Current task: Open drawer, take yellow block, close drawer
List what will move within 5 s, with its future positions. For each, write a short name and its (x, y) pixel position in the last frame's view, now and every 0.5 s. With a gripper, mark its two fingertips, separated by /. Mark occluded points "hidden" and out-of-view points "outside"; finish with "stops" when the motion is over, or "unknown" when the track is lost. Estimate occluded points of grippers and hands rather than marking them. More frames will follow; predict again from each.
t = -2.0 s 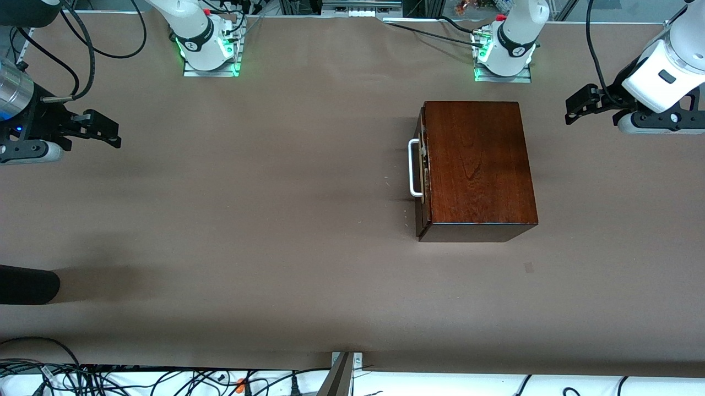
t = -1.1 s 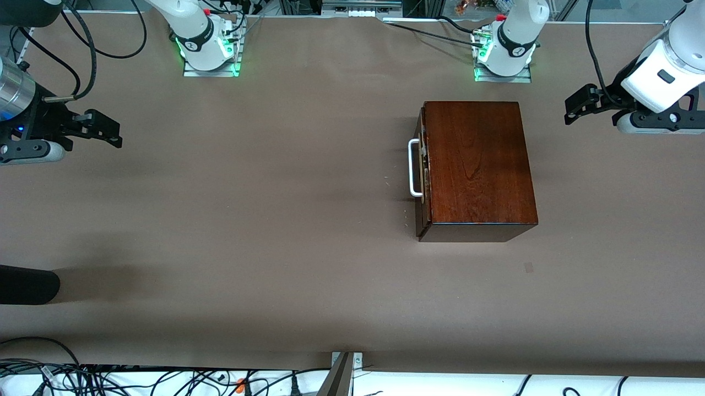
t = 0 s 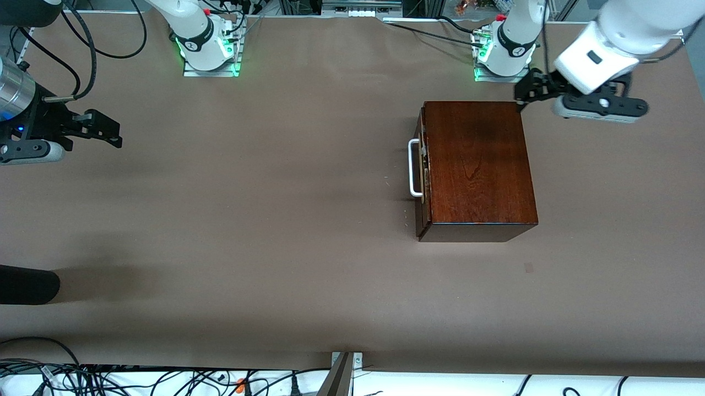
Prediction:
wooden drawer with white handle: (468, 172) (468, 172) (468, 172) (468, 172) (468, 172) (468, 172) (468, 172) (467, 172) (449, 172) (438, 172) (421, 172)
yellow block: hidden hidden hidden hidden hidden hidden hidden hidden (419, 146) (411, 145) (393, 146)
robot's left gripper: (516, 108)/(561, 113) (438, 102)/(479, 102) (390, 112)/(428, 109) (385, 144)/(419, 142) (383, 160)/(415, 160) (386, 167)/(417, 167) (384, 170)/(414, 167) (383, 170)/(412, 168) (363, 167)/(393, 165) (354, 167)/(383, 164) (337, 166)/(366, 164)

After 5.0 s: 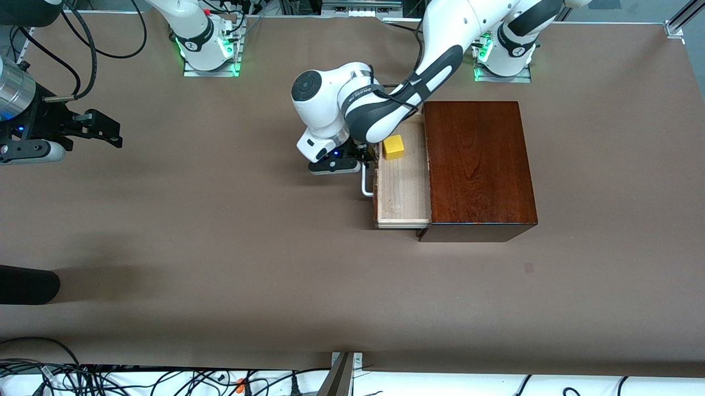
wooden drawer with white handle: (421, 172) (406, 172) stops
yellow block: (393, 146) (377, 150) stops
robot's left gripper: (337, 166)/(366, 164) (319, 168)/(349, 166) (322, 160)/(356, 157) (399, 175)/(438, 168) (469, 190)/(510, 185) (542, 171)/(584, 172) (581, 146)/(624, 148) (575, 146)/(618, 149) stops
robot's right gripper: (72, 145)/(118, 142) (73, 145)/(118, 142) (79, 145)/(125, 141) (83, 146)/(129, 141) (141, 143)/(184, 130) (300, 126)/(328, 100) (367, 141)/(376, 110) (377, 146)/(378, 117) (377, 153)/(374, 124) (380, 157)/(376, 130) (380, 160)/(375, 133)

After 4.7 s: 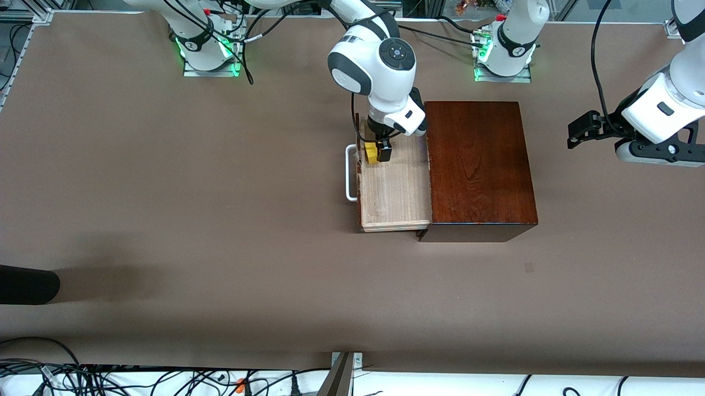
yellow block: (376, 151) (376, 151) (374, 150) (368, 148) (361, 145) (281, 176) (186, 189) (191, 192) (202, 197) stops
robot's left gripper: (570, 144)/(614, 148) (571, 144)/(615, 148) (571, 144)/(615, 148) (573, 144)/(617, 148) (573, 145)/(618, 148) (541, 137)/(585, 145) (444, 114)/(482, 134) (359, 106)/(378, 134) (343, 116)/(343, 146) (344, 137)/(339, 165) (348, 148)/(345, 176)
robot's right gripper: (380, 158)/(375, 131) (380, 161)/(375, 134) (380, 162)/(375, 138) (379, 160)/(376, 144) (374, 150)/(374, 131) (275, 182)/(287, 160) (169, 192)/(190, 178) (179, 194)/(197, 188) (192, 205)/(209, 202) (195, 201)/(213, 200) (161, 208)/(194, 205)

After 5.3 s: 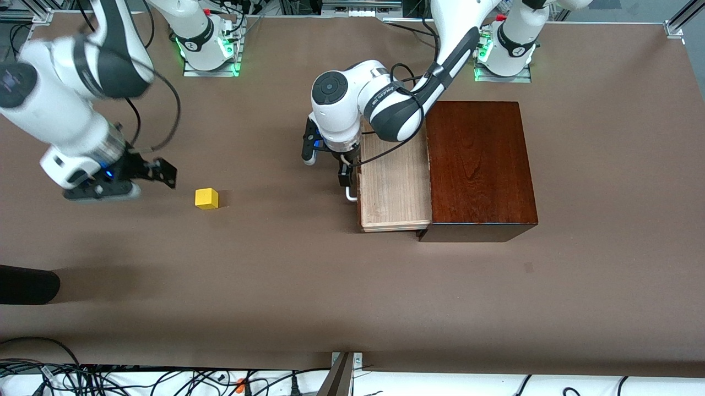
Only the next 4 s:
wooden drawer with white handle: (405, 172) (409, 172) (434, 172) (456, 172) (463, 172) (466, 172) stops
robot's left gripper: (352, 154)/(349, 182) (358, 153)/(355, 182) (385, 153)/(385, 183) (406, 155)/(407, 186) (422, 159)/(427, 190) (393, 155)/(413, 178) (398, 152)/(436, 158) (476, 153)/(522, 151) (552, 143)/(599, 147)
robot's right gripper: (133, 188)/(171, 185) (115, 155)/(155, 152) (97, 141)/(140, 138) stops

